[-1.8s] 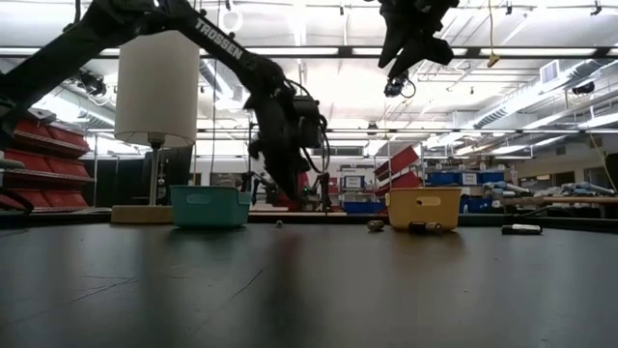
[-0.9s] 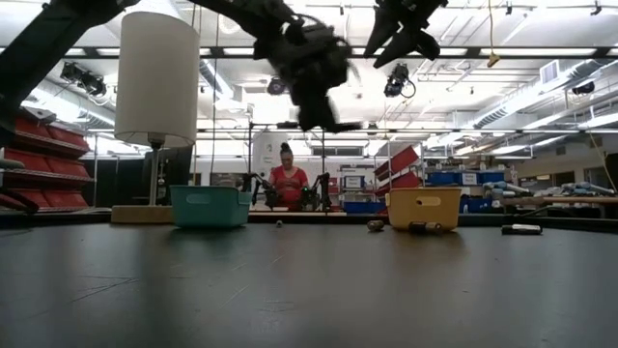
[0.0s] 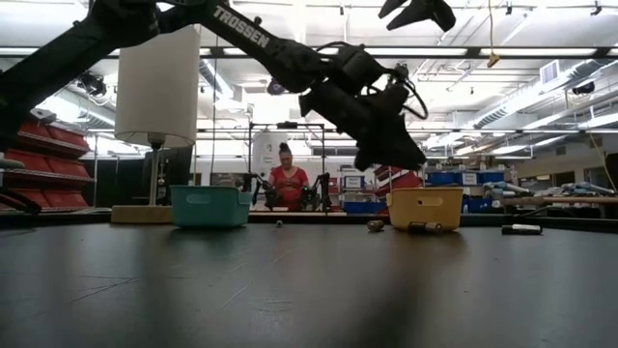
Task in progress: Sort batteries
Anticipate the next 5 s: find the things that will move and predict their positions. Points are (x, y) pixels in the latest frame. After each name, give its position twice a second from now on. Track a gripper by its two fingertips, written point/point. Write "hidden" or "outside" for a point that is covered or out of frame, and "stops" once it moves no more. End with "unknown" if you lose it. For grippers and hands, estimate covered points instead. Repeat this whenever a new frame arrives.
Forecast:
thin dark battery: (519, 230) (519, 230) (519, 230) (519, 230) (519, 230) (520, 231) (498, 224) (419, 181) (334, 114) (273, 38) (266, 28)
left gripper: (420, 170)/(426, 160) (365, 157)/(372, 147) (322, 127)/(328, 118) (278, 97)/(284, 89) (260, 68)/(265, 55) (243, 56)/(248, 44) (231, 64)/(235, 53) (224, 59)/(229, 47) (227, 51)/(231, 38) (240, 43)/(243, 32) (250, 32)/(251, 23)
right gripper: (380, 17)/(388, 29) (465, 73)/(470, 79) (488, 146)/(492, 151) (511, 218)/(515, 223) (508, 230)/(512, 235) (508, 233)/(511, 237) (482, 225)/(485, 228) (406, 178)/(408, 181) (325, 106)/(328, 111) (267, 28)/(270, 34) (260, 20)/(262, 27)

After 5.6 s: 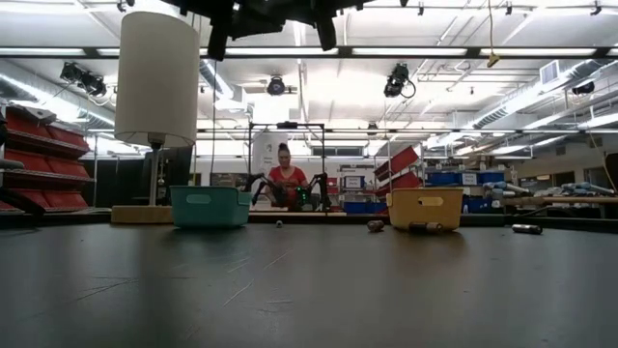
thin dark battery: (257, 15) (248, 60) (222, 121) hidden hidden hidden hidden hidden hidden hidden hidden
left gripper: (261, 19)/(261, 13) (251, 65)/(253, 59) (225, 126)/(229, 120) (211, 155)/(220, 148) (220, 127)/(230, 117) (235, 116)/(245, 105) (272, 148)/(281, 140) (290, 187)/(301, 182) (286, 205)/(299, 201) (282, 212)/(294, 210) (278, 219)/(289, 218)
right gripper: (251, 10)/(253, 17) (283, 40)/(287, 51) (312, 72)/(319, 83) (321, 83)/(328, 94) (303, 114)/(311, 126) (296, 131)/(305, 141) (339, 116)/(348, 123) (375, 106)/(383, 114) (378, 103)/(386, 112) (373, 100)/(381, 109) (369, 96)/(376, 106)

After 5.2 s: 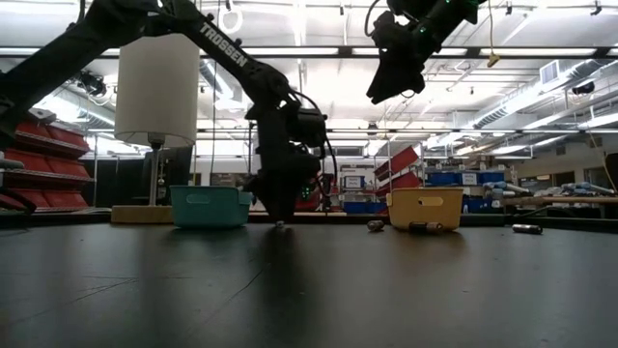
black and silver battery: (279, 224) (287, 225) (285, 226) (297, 226) stops
left gripper: (276, 221)/(287, 221) (285, 224)/(294, 224) (289, 224)/(295, 223) (288, 218)/(300, 215) (299, 229)/(295, 225) (302, 233)/(295, 229) (300, 229)/(299, 226) (303, 209)/(302, 206) (275, 182)/(275, 178) (224, 144)/(227, 140) (206, 86)/(210, 81)
right gripper: (367, 95)/(374, 104) (367, 95)/(374, 104) (366, 94)/(373, 103) (365, 93)/(373, 103) (363, 91)/(371, 101) (362, 91)/(370, 101) (362, 92)/(370, 101) (369, 95)/(375, 104) (369, 108)/(375, 117) (347, 144)/(352, 154) (322, 208)/(325, 214)

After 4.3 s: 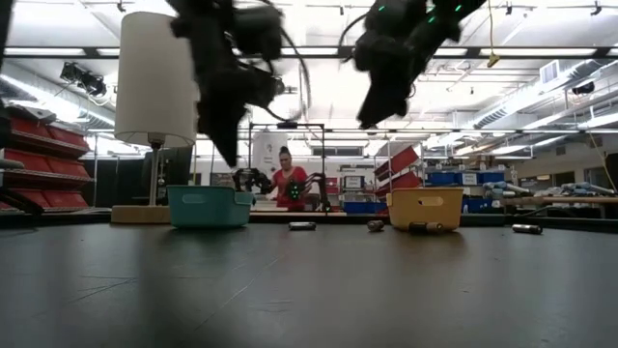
left gripper: (232, 167)/(235, 163) (213, 109)/(217, 105) (203, 87)/(207, 82) (201, 87)/(205, 82) (200, 87)/(204, 82) (200, 86)/(204, 82) (200, 86)/(204, 82) (201, 86)/(205, 82) (202, 86)/(206, 81) (214, 95)/(218, 90) (262, 145)/(267, 141)
right gripper: (357, 119)/(363, 130) (332, 182)/(336, 190) (315, 213)/(319, 220) (308, 218)/(312, 227) (307, 218)/(311, 225) (306, 219)/(310, 223) (303, 209)/(307, 214) (300, 201)/(305, 208) (300, 203)/(305, 211) (305, 183)/(309, 189) (331, 106)/(334, 110)

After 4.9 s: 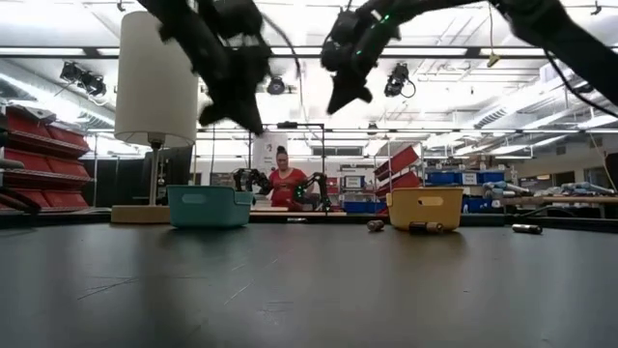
left gripper: (258, 136)/(263, 131) (280, 180)/(285, 177) (294, 209)/(299, 207) (298, 215)/(297, 213) (301, 219)/(296, 216) (297, 219)/(297, 217) (292, 219)/(298, 218) (292, 217)/(300, 216) (292, 214)/(302, 213) (290, 215)/(303, 214) (287, 220)/(302, 221)
right gripper: (327, 110)/(330, 115) (345, 88)/(348, 92) (353, 73)/(357, 77) (349, 70)/(352, 74) (346, 69)/(349, 73) (346, 69)/(349, 73) stops

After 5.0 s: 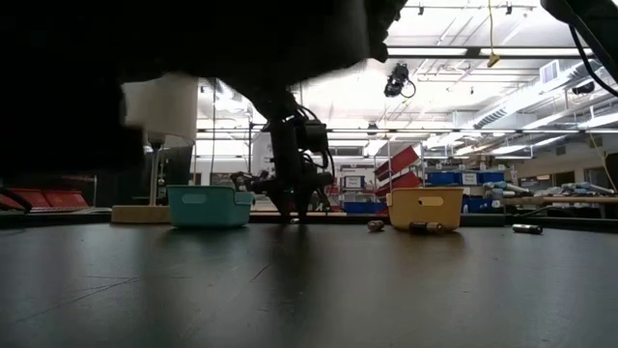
black and silver battery: (295, 220) (306, 221) (318, 222) (329, 222) (349, 223) (364, 224) stops
left gripper: (287, 220)/(302, 221) (289, 217)/(301, 217) (292, 213)/(300, 212) (295, 209)/(299, 208) (334, 209)/(351, 206) (335, 217)/(349, 216) (332, 177)/(345, 175) (330, 138)/(341, 135) (319, 91)/(329, 87) (276, 15)/(285, 8) (219, 43)/(229, 34)

